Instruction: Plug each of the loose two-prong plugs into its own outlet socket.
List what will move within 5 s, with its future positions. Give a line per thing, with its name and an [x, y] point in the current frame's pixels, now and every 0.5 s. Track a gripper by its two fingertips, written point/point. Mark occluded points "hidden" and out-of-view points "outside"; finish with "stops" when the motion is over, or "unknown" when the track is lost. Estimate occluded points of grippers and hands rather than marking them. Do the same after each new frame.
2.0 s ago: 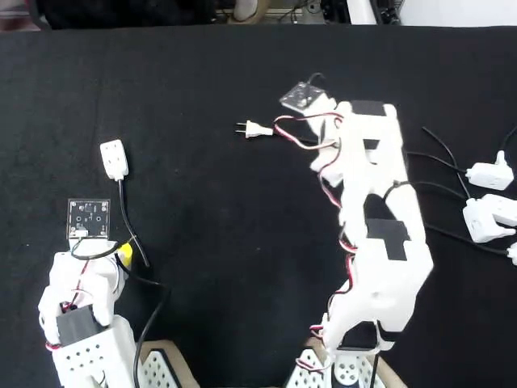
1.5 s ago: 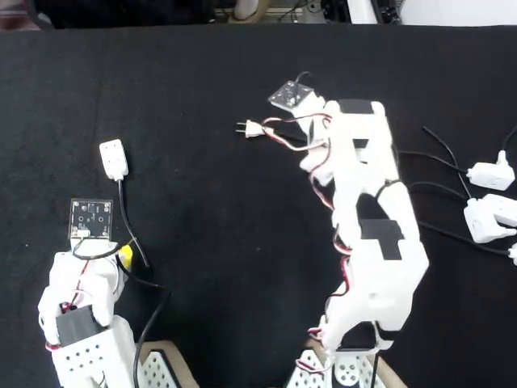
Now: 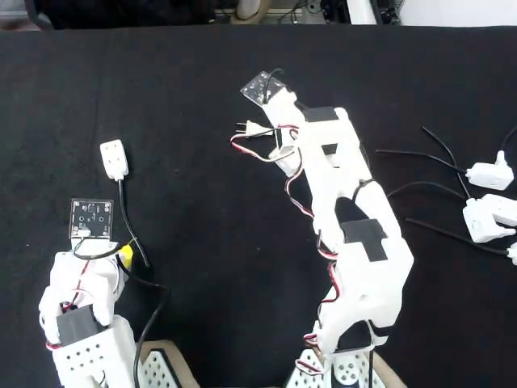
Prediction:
white two-prong plug with black cord: [258, 129] [258, 129] [258, 129] [258, 129] [258, 129] [258, 129] [260, 133] [275, 147] [310, 159] [325, 184] [309, 194]
right gripper: [296, 154]/[308, 136] [292, 152]/[304, 133] [288, 150]/[300, 130] [284, 149]/[296, 128] [288, 146]/[298, 127] [293, 143]/[299, 127] [299, 143]/[303, 131] [315, 155]/[317, 147] [350, 167]/[352, 158] [372, 185]/[373, 177] [357, 196]/[358, 186]

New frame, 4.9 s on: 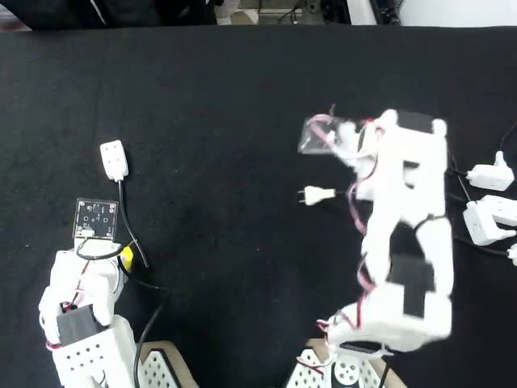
white two-prong plug with black cord: [317, 195] [279, 192] [269, 176] [267, 172] [267, 172] [267, 172] [267, 172] [267, 172] [267, 172] [269, 171] [273, 168]
right gripper: [365, 196]/[366, 187] [323, 196]/[326, 183] [302, 190]/[309, 175] [297, 188]/[309, 172] [289, 187]/[306, 181] [279, 187]/[301, 194] [277, 181]/[295, 194] [275, 175]/[289, 194] [276, 169]/[289, 189] [278, 166]/[288, 182] [282, 161]/[291, 174]

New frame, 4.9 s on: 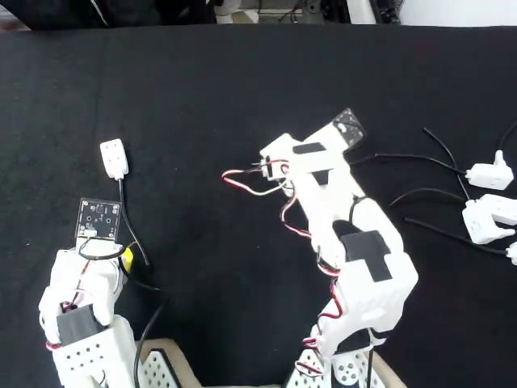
white two-prong plug with black cord: [273, 168] [273, 168] [273, 168] [273, 168] [273, 168] [273, 168] [273, 168] [286, 183] [315, 199] [339, 216] hidden
right gripper: [283, 161]/[291, 174] [281, 160]/[289, 174] [279, 160]/[288, 174] [278, 159]/[287, 174] [281, 160]/[291, 174] [279, 159]/[292, 174] [279, 160]/[289, 171] [292, 172]/[304, 178] [315, 186]/[329, 186] [327, 209]/[342, 201] [309, 231]/[326, 222]

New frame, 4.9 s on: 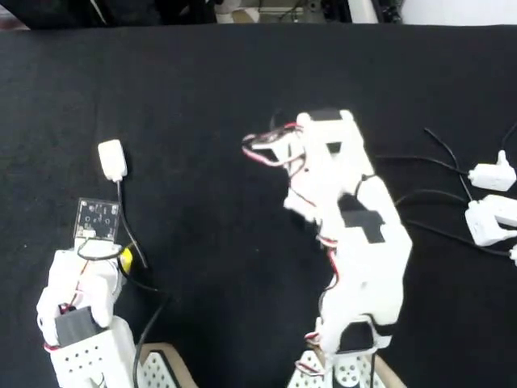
white two-prong plug with black cord: hidden hidden [324, 234] [321, 235] [318, 238] [317, 243] [317, 243] [317, 245] [319, 245] [315, 237] [306, 222]
right gripper: [308, 231]/[324, 222] [316, 229]/[333, 223] [320, 229]/[336, 224] [315, 236]/[332, 230] [310, 235]/[328, 230] [309, 224]/[328, 221] [312, 237]/[331, 235] [311, 250]/[329, 248] [310, 250]/[328, 246] [306, 239]/[323, 233] [298, 227]/[315, 220]

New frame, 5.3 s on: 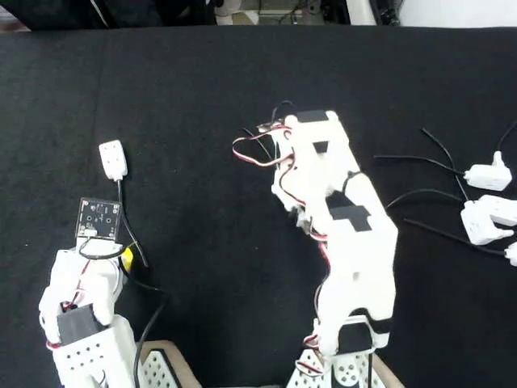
white two-prong plug with black cord: [305, 220] [304, 216] [304, 213] [304, 212] [303, 213] [303, 213] [304, 215] [306, 218] [308, 225] [309, 215] [309, 199]
left gripper: [136, 242]/[121, 248] [136, 242]/[121, 248] [136, 242]/[121, 248] [136, 242]/[121, 248] [136, 242]/[121, 248] [136, 242]/[121, 248] [136, 242]/[121, 248] [136, 242]/[121, 248] [136, 242]/[121, 248] [122, 238]/[103, 244] [104, 232]/[80, 238]
right gripper: [296, 225]/[313, 217] [296, 220]/[312, 213] [296, 217]/[312, 210] [296, 216]/[312, 209] [295, 217]/[311, 210] [295, 217]/[311, 210] [296, 219]/[312, 212] [298, 221]/[313, 214] [299, 227]/[315, 219] [300, 216]/[316, 211] [300, 202]/[317, 199]

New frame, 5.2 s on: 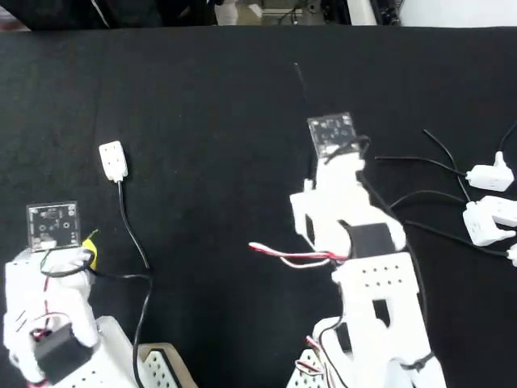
white two-prong plug with black cord: [309, 193] [319, 196] [325, 197] [325, 197] [330, 198] [354, 203] [387, 211] [388, 202] [390, 192] [289, 185] [243, 209]
white outlet socket with black cord: [114, 160] hidden hidden [116, 161] [144, 175] [206, 215] [252, 252] [259, 251] [265, 250] [262, 250] [260, 250]
left gripper: [97, 230]/[70, 236] [130, 182]/[85, 187] [147, 156]/[96, 161] [141, 159]/[103, 165] [161, 175]/[134, 174] [218, 223]/[198, 210] [260, 262]/[246, 243] [266, 261]/[249, 240] [271, 259]/[252, 236] [250, 249]/[220, 215] [247, 247]/[212, 207]
right gripper: [301, 196]/[317, 194] [311, 198]/[327, 198] [317, 199]/[333, 200] [317, 199]/[333, 200] [322, 199]/[338, 200] [345, 203]/[362, 205] [378, 209]/[395, 212] [378, 195]/[397, 199] [379, 181]/[399, 186] [275, 182]/[298, 178] [229, 205]/[251, 199]

